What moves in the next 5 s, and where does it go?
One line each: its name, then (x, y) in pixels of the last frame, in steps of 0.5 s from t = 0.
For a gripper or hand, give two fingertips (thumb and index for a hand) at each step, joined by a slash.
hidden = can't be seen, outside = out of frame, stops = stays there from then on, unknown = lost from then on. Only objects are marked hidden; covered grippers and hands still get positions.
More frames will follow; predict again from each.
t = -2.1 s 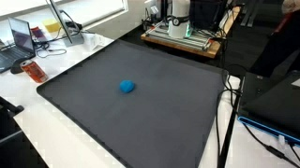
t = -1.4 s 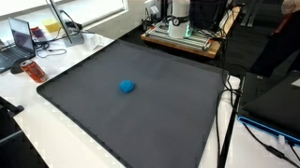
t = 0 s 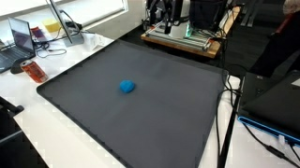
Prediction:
human hand: outside outside outside (290, 7)/(284, 12) (285, 5)/(279, 12) (274, 8)/(270, 18) (264, 13)/(260, 25) (261, 22)/(257, 34) (269, 28)/(263, 41) (282, 31)/(275, 45) (296, 37)/(291, 50)
gripper: (152, 25)/(166, 33) (144, 40)/(155, 49) (141, 49)/(151, 58) (138, 55)/(149, 64) (138, 59)/(151, 66) (133, 59)/(148, 63) (127, 58)/(143, 58) (116, 52)/(131, 50) (111, 53)/(125, 50) (107, 57)/(120, 59) (110, 58)/(122, 63)

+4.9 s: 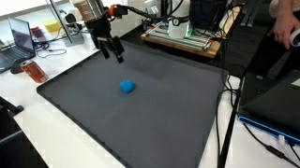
human hand: (294, 35)/(288, 49) (298, 41)/(298, 52) outside outside outside outside (295, 12)/(289, 17) outside outside outside outside
gripper: (108, 58)/(121, 62) (112, 59)/(126, 66) (111, 60)/(125, 71) (116, 60)/(129, 76) (122, 63)/(134, 82) (128, 68)/(139, 88) (132, 72)/(142, 89) (130, 67)/(141, 81) (130, 67)/(141, 81) (122, 76)/(133, 87) (120, 80)/(132, 88)

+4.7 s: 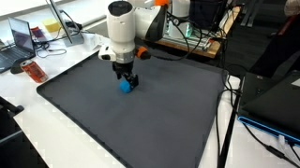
blue dough lump: (127, 86) (127, 86) (127, 86) (126, 85) (126, 82) (126, 77) (124, 63) (120, 46) (118, 29) (121, 20) (119, 16)
gripper: (120, 79)/(131, 89) (121, 82)/(133, 88) (124, 84)/(131, 88) (126, 85)/(129, 87) (127, 84)/(128, 85) (126, 76)/(127, 76) (125, 63)/(126, 63) (120, 46)/(121, 47) (120, 30)/(121, 30) (122, 21)/(126, 21) (119, 17)/(135, 19)

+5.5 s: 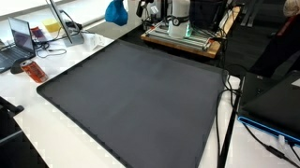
blue dough lump: (116, 13) (116, 14) (116, 14) (124, 41) (121, 75) (122, 78) stops
gripper: (117, 13)/(138, 16) (118, 15)/(140, 18) (116, 15)/(136, 19) (121, 16)/(141, 21) (121, 16)/(142, 22) (122, 16)/(142, 22) (122, 14)/(139, 19) (113, 18)/(124, 20) (109, 28)/(115, 30) (109, 37)/(112, 40) (110, 41)/(114, 43)

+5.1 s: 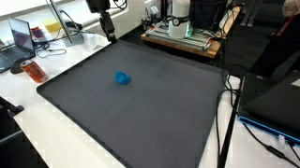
human hand: outside outside outside outside outside (265, 4)/(255, 14) (283, 8)/(272, 19) outside outside outside outside
gripper: (111, 41)/(114, 44) (115, 47)/(118, 49) (118, 50)/(120, 50) (119, 51)/(121, 50) (114, 50)/(117, 50) (104, 53)/(105, 54) (94, 55)/(95, 59) (91, 56)/(96, 64) (95, 62)/(103, 72) (98, 63)/(108, 75) (102, 64)/(113, 77)

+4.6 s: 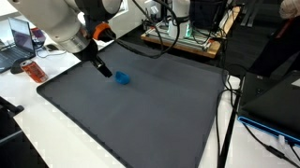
gripper: (99, 63)/(109, 75) (103, 64)/(114, 78) (108, 67)/(119, 82) (114, 70)/(125, 87) (121, 69)/(130, 86) (127, 61)/(137, 77) (132, 57)/(142, 70) (126, 54)/(137, 65) (122, 55)/(134, 63) (121, 56)/(134, 62) (120, 57)/(135, 60)

